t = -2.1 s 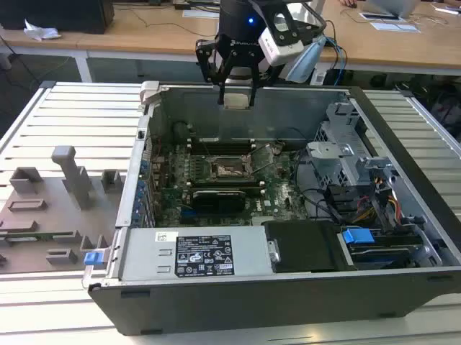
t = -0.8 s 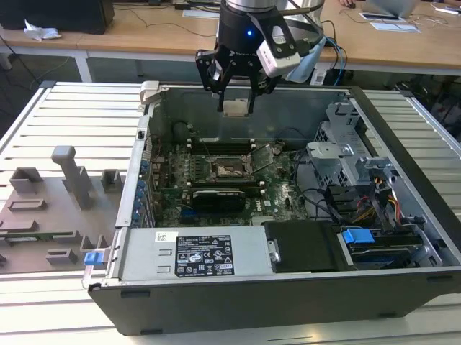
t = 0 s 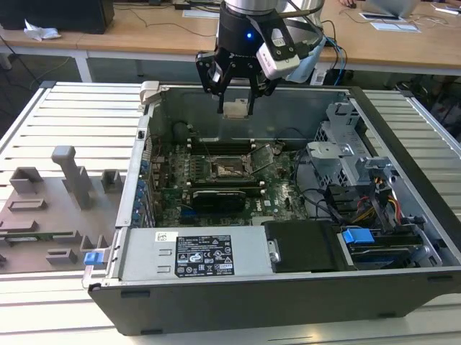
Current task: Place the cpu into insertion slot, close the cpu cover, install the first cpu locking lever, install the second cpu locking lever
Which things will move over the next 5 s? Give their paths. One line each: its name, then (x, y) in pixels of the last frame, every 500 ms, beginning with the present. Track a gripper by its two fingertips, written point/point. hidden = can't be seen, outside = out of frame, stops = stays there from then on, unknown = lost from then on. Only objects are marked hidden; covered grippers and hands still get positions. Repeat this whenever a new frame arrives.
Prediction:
silver square CPU: (236, 110) (235, 111) (235, 111) (235, 112) (235, 113) (235, 115) (235, 116) (234, 117) stops

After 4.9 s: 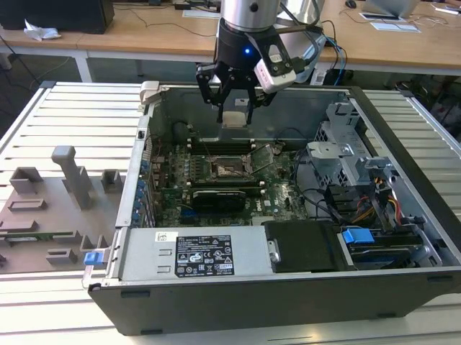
silver square CPU: (234, 119) (234, 121) (234, 122) (233, 124) (233, 125) (233, 126) (233, 127) (233, 128) (233, 130) stops
gripper: (246, 122)/(222, 121) (246, 123)/(222, 122) (246, 125)/(222, 124) (245, 126)/(222, 125) (245, 127)/(222, 127) (245, 129)/(222, 128) (245, 130)/(222, 129) (245, 131)/(222, 130) (245, 132)/(222, 131) stops

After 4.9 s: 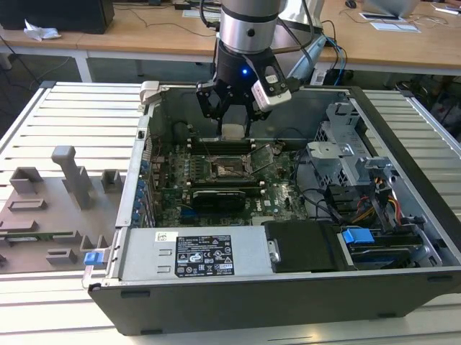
silver square CPU: (233, 132) (232, 134) (232, 136) (232, 138) (232, 139) (232, 141) (232, 143) stops
gripper: (244, 134)/(221, 134) (244, 136)/(221, 135) (244, 138)/(221, 137) (244, 140)/(221, 139) (243, 142)/(221, 141) (243, 143)/(221, 142) (243, 145)/(221, 144) (243, 145)/(221, 144) (244, 147)/(222, 144) stops

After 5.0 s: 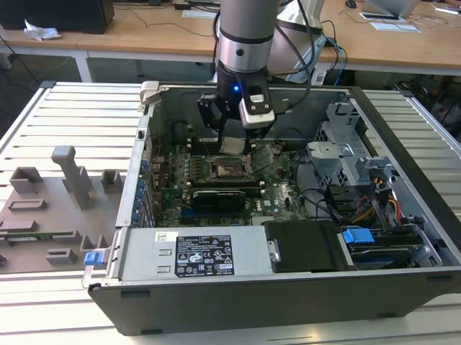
gripper: (245, 150)/(223, 145) (245, 151)/(223, 145) (245, 152)/(224, 145) (245, 153)/(225, 145) (245, 154)/(226, 145) (245, 155)/(226, 145) (244, 155)/(227, 144) (244, 156)/(228, 144) stops

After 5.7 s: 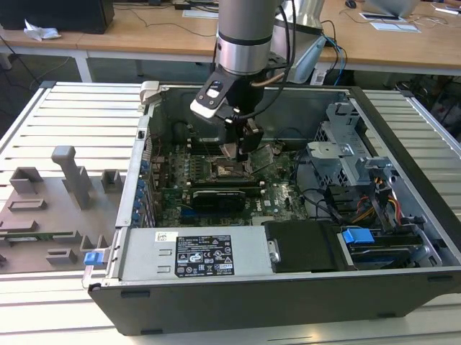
gripper: (241, 160)/(232, 145) (240, 161)/(233, 146) (239, 161)/(234, 146) (238, 162)/(234, 146) (237, 162)/(235, 147) (236, 163)/(236, 147) (235, 163)/(237, 148) stops

